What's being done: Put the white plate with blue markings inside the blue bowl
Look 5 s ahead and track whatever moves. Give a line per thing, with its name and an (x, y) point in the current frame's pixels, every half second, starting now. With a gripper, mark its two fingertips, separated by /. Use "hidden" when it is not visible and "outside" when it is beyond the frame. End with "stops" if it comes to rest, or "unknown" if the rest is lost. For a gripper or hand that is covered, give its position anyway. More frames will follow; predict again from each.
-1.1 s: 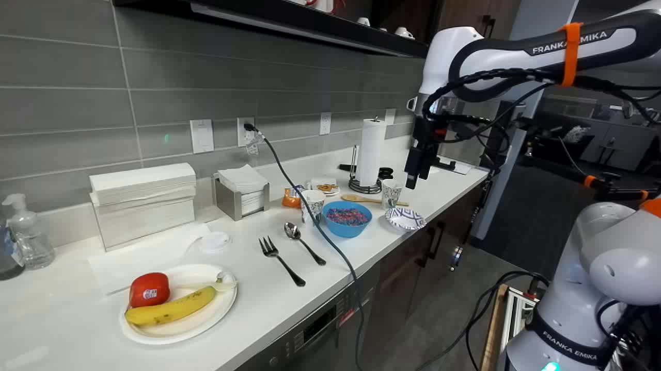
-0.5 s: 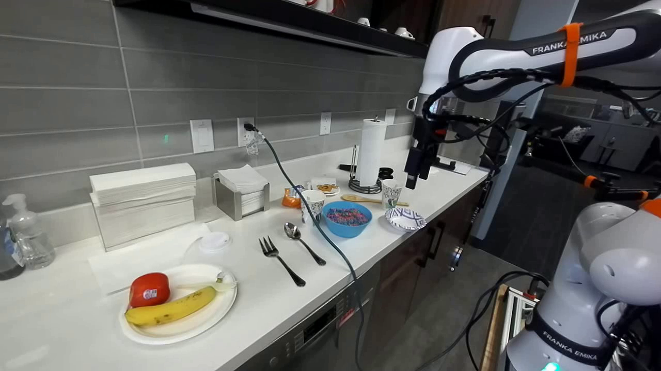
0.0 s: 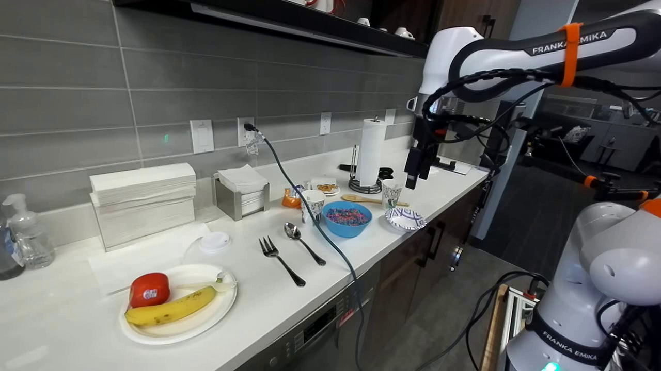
gripper: (421, 179)/(410, 188) (418, 178)/(406, 186) (422, 187)/(407, 191) (432, 209)/(413, 208) (437, 221)/(417, 217) (437, 219)/(415, 213) (436, 225)/(414, 214) (428, 231)/(407, 218) (418, 233)/(403, 223) (414, 229)/(406, 223) (408, 218)/(407, 217)

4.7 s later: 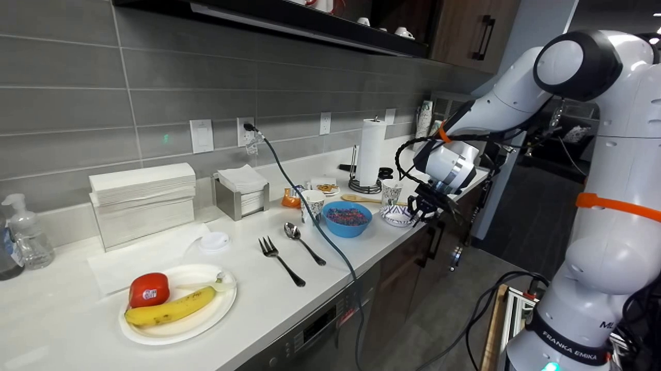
white plate with blue markings: (399, 215) (392, 206) (385, 199) (374, 191) (360, 184) (349, 182) (347, 193) (349, 197) (349, 203) (348, 209) (351, 209)
gripper: (414, 226)/(409, 224) (405, 214)/(404, 213) (400, 211)/(399, 210) (397, 189)/(395, 189) (379, 177)/(378, 177) (365, 192)/(364, 191) (362, 202)/(361, 201) (363, 206)/(362, 205) (363, 213)/(360, 212) (367, 209)/(354, 199) (377, 203)/(357, 189)

